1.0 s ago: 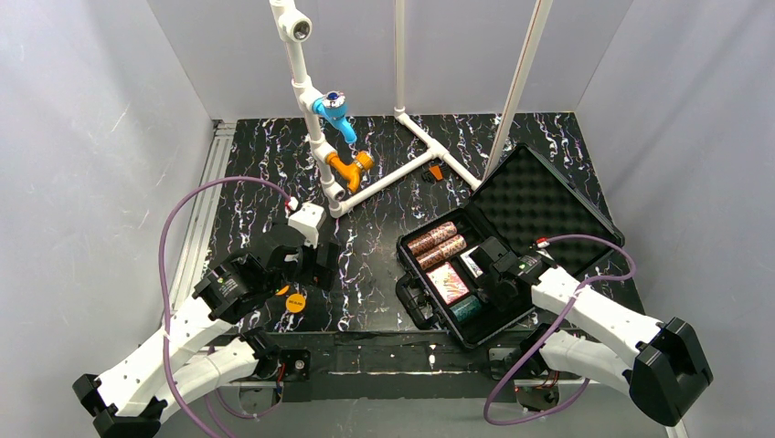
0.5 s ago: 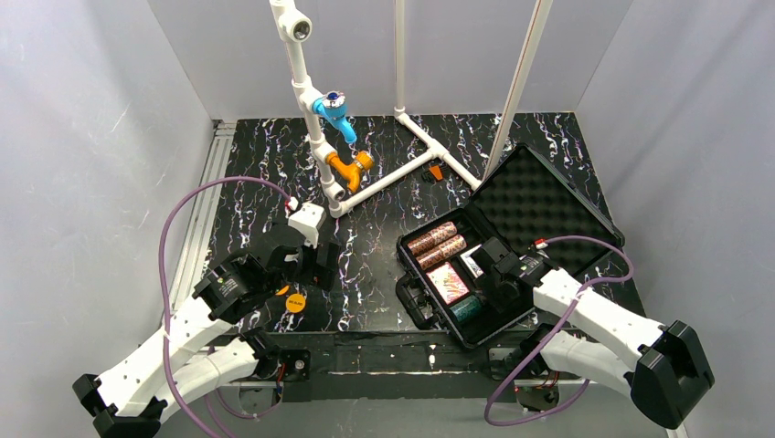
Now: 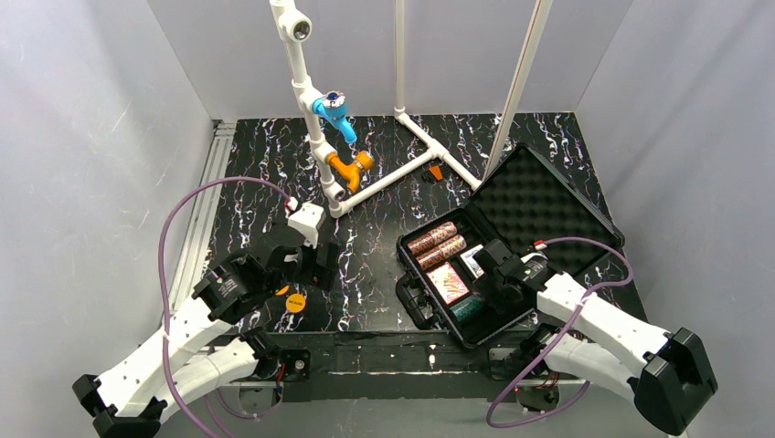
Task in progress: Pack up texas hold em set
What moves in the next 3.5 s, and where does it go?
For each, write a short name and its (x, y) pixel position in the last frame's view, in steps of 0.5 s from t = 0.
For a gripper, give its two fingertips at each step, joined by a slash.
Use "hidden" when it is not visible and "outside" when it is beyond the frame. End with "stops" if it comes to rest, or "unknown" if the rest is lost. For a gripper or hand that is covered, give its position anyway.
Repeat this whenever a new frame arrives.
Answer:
right gripper: (484, 300)/(475, 287) (482, 298)/(472, 284) (479, 293)/(469, 281) (483, 282)/(473, 268) (484, 266)/(473, 253) (483, 256)/(470, 245) (482, 263)/(464, 254) (482, 267)/(460, 259)

